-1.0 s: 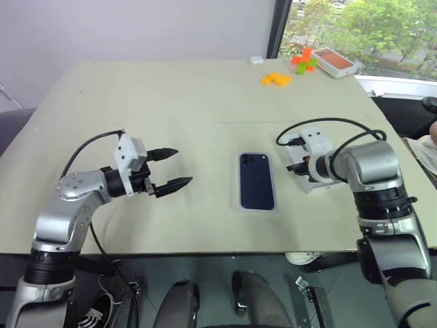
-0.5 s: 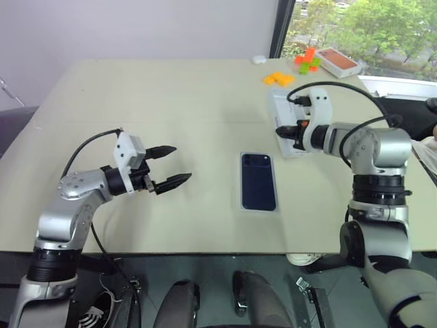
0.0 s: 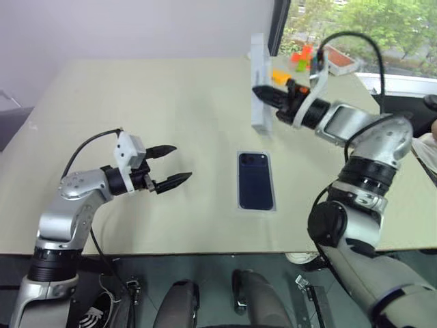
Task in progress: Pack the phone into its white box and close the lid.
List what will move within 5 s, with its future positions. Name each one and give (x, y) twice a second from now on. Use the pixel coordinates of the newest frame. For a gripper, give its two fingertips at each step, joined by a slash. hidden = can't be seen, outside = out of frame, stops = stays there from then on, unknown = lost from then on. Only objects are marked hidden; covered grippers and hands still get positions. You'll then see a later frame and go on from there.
white box lid with phone picture: (261, 84) (231, 125) (224, 140) (227, 170) (218, 160) (224, 177) (226, 176) (229, 176) (239, 175) (250, 180) (251, 180)
white box base holding dark blue phone: (257, 182) (257, 182) (253, 181) (250, 181) (248, 181) (247, 181) (249, 181) (251, 181) (253, 180) hidden hidden
left gripper: (177, 148)/(193, 174) (176, 143)/(192, 169) (175, 143)/(192, 168) (180, 144)/(195, 168) (179, 146)/(196, 169) (183, 152)/(198, 172) (197, 165)/(203, 172) (216, 168)/(217, 170) (229, 161)/(231, 163) (243, 164)/(244, 166) (208, 161)/(209, 163)
right gripper: (252, 89)/(255, 92) (226, 124)/(229, 128) (219, 142)/(223, 146) (221, 166)/(225, 169) (213, 158)/(216, 161) (218, 175)/(222, 177) (221, 173)/(225, 176) (222, 168)/(226, 171) (265, 143)/(279, 137) (259, 172)/(271, 151) (265, 156)/(266, 154)

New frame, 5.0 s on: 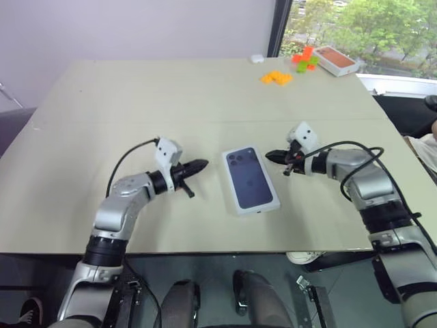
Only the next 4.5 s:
white box lid with phone picture: (251, 180) (252, 180) (256, 178) (259, 176) (259, 176) (259, 176) (258, 177) (259, 179) stops
left gripper: (208, 161)/(209, 163) (222, 185)/(223, 187) (236, 185)/(236, 187) (238, 181)/(238, 183) (238, 182)/(238, 184) (238, 182)/(238, 184) (224, 170)/(225, 172) (238, 164)/(238, 166) (224, 182)/(226, 187) (190, 137)/(207, 154)
right gripper: (265, 156)/(266, 154) (267, 160)/(268, 158) (270, 166)/(271, 164) (272, 165)/(273, 163) (272, 165)/(273, 163) (272, 166)/(272, 164) (270, 154)/(271, 152) (263, 161)/(263, 159) (273, 183)/(275, 177) (256, 163)/(266, 141)

